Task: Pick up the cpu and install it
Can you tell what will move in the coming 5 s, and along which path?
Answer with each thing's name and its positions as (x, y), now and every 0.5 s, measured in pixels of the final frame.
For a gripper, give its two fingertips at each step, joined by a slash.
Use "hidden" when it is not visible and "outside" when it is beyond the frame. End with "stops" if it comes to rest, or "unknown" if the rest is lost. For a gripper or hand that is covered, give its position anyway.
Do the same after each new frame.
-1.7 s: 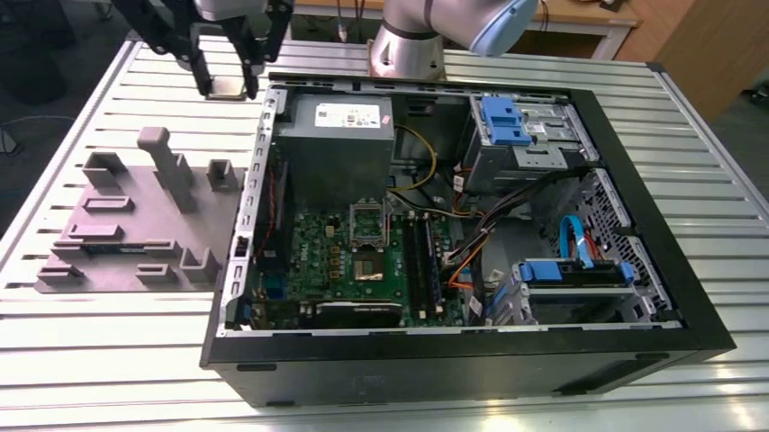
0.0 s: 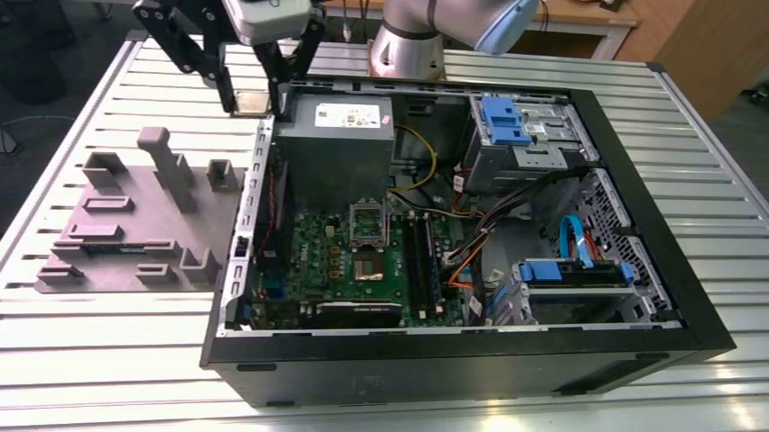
silver square CPU: (251, 103) (261, 104) (271, 105) (279, 106) (280, 106) (285, 106) (295, 106) (314, 107) (334, 108) (353, 112) (358, 117)
gripper: (279, 117)/(239, 115) (301, 118)/(261, 116) (302, 118)/(262, 117) (303, 118)/(263, 117) (304, 118)/(264, 117) (309, 118)/(269, 117) (317, 118)/(278, 117) (333, 118)/(294, 117) (356, 119)/(317, 118) (376, 121)/(338, 120) (379, 126)/(341, 125)

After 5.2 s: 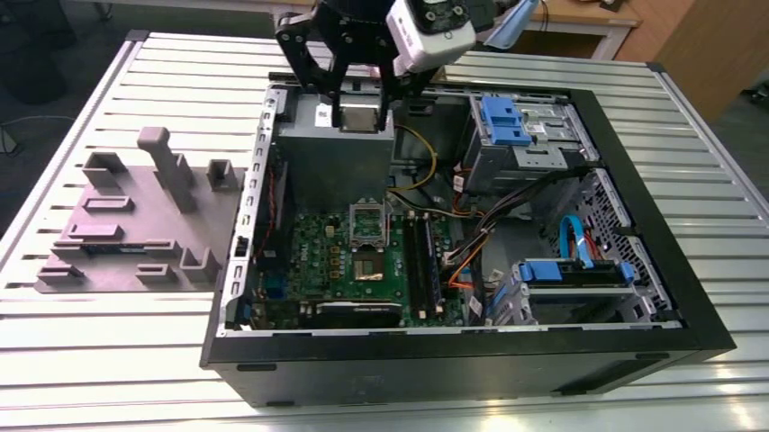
silver square CPU: (359, 119) (380, 123) (393, 125) (395, 126) (397, 127) (399, 128) (400, 129) (400, 130) (400, 133) (400, 140) (399, 147)
gripper: (381, 129)/(343, 127) (401, 131)/(364, 130) (418, 134)/(381, 133) (420, 135)/(383, 133) (420, 136)/(383, 134) (420, 137)/(383, 135) (420, 137)/(383, 136) (420, 138)/(383, 137) (420, 142)/(383, 140) (419, 148)/(383, 147) (419, 158)/(382, 156)

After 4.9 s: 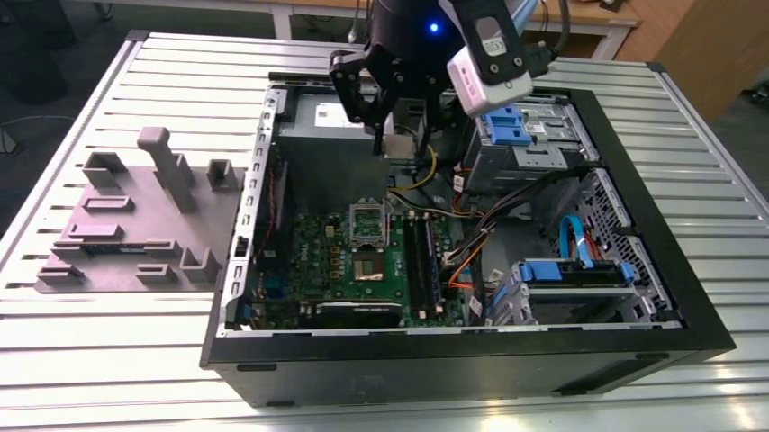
silver square CPU: (399, 146) (398, 151) (398, 154) (398, 159) (398, 170) (396, 180) (394, 188) (391, 194) (388, 199) (385, 204) (382, 210)
gripper: (419, 156)/(382, 155) (419, 161)/(382, 160) (419, 161)/(382, 160) (418, 168)/(382, 167) (418, 181)/(382, 180) (418, 191)/(382, 191) (410, 197)/(375, 196) (403, 202)/(368, 201) (402, 207)/(368, 206) (403, 212)/(369, 211) (403, 216)/(370, 216)

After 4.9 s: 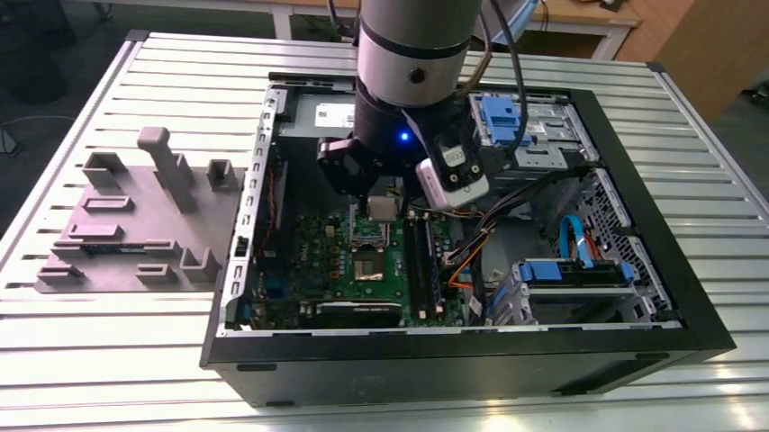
silver square CPU: (382, 209) (382, 213) (381, 218) (381, 221) (381, 222) (381, 222) (381, 222) (381, 224) (380, 235) (379, 241) (377, 245)
gripper: (403, 216)/(370, 215) (402, 220)/(370, 220) (402, 224)/(370, 224) (401, 228)/(370, 228) (401, 228)/(370, 228) (401, 228)/(370, 228) (401, 228)/(370, 228) (401, 232)/(370, 231) (401, 242)/(370, 242) (399, 248)/(369, 247) (398, 251)/(368, 251)

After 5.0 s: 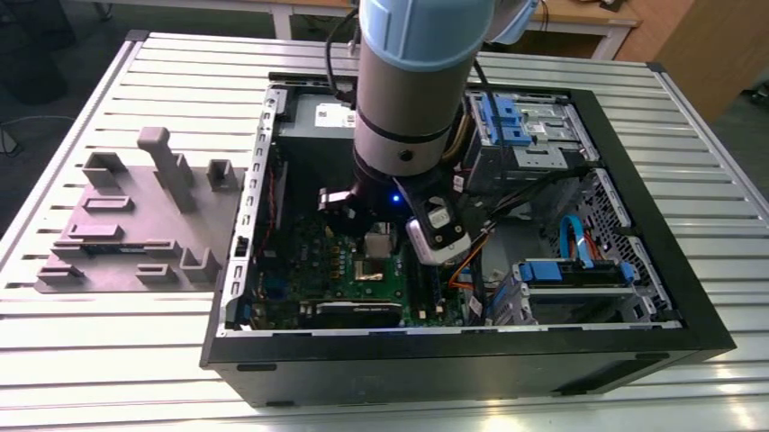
silver square CPU: (377, 245) (376, 249) (375, 253) (373, 257) (371, 261) stops
gripper: (398, 251)/(368, 251) (398, 255)/(367, 255) (398, 258)/(368, 258) (393, 262)/(364, 262) (391, 265)/(362, 265) stops

